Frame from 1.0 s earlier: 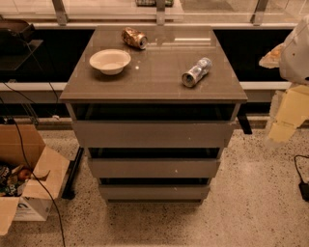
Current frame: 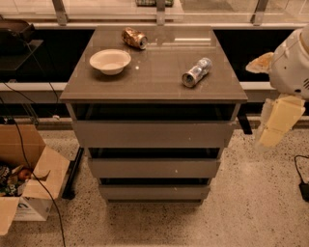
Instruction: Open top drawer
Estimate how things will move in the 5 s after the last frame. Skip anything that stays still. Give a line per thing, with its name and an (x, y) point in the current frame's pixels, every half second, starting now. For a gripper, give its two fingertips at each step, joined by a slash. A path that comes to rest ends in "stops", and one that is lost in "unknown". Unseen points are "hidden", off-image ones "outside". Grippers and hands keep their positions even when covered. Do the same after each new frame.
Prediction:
robot gripper: (260, 149)/(247, 68) (231, 150)/(227, 71) (217, 149)/(219, 72) (210, 151)/(216, 77) (192, 158)/(205, 92) (189, 164)/(201, 102) (183, 163)/(195, 108) (180, 159)/(192, 112) (181, 155)/(191, 115) (179, 152)/(190, 121) (181, 149)/(188, 128)

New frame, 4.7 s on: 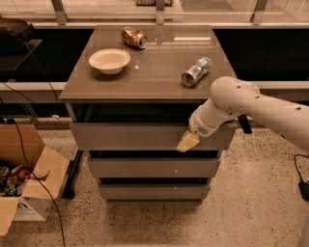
gray top drawer: (154, 127) (154, 132) (154, 134) (154, 135) (154, 137) (154, 137) (154, 139) (154, 142) stops
robot gripper: (180, 150)/(190, 123) (182, 149)/(187, 131) (182, 154)/(186, 135) (181, 162)/(186, 137) (180, 170)/(185, 138) (183, 175)/(189, 143) (183, 173)/(189, 147) (184, 171)/(188, 151) (185, 170)/(186, 155) (183, 175)/(186, 153) (185, 186)/(190, 151)

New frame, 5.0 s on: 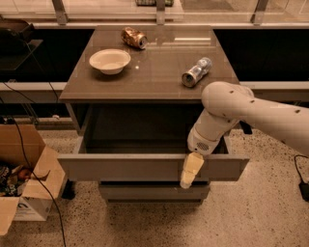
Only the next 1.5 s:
gray top drawer: (154, 145) (154, 147) (154, 150) (154, 152)
robot gripper: (185, 186)/(190, 151) (189, 193)/(193, 158) (193, 199)/(196, 164) (196, 204)/(198, 168)

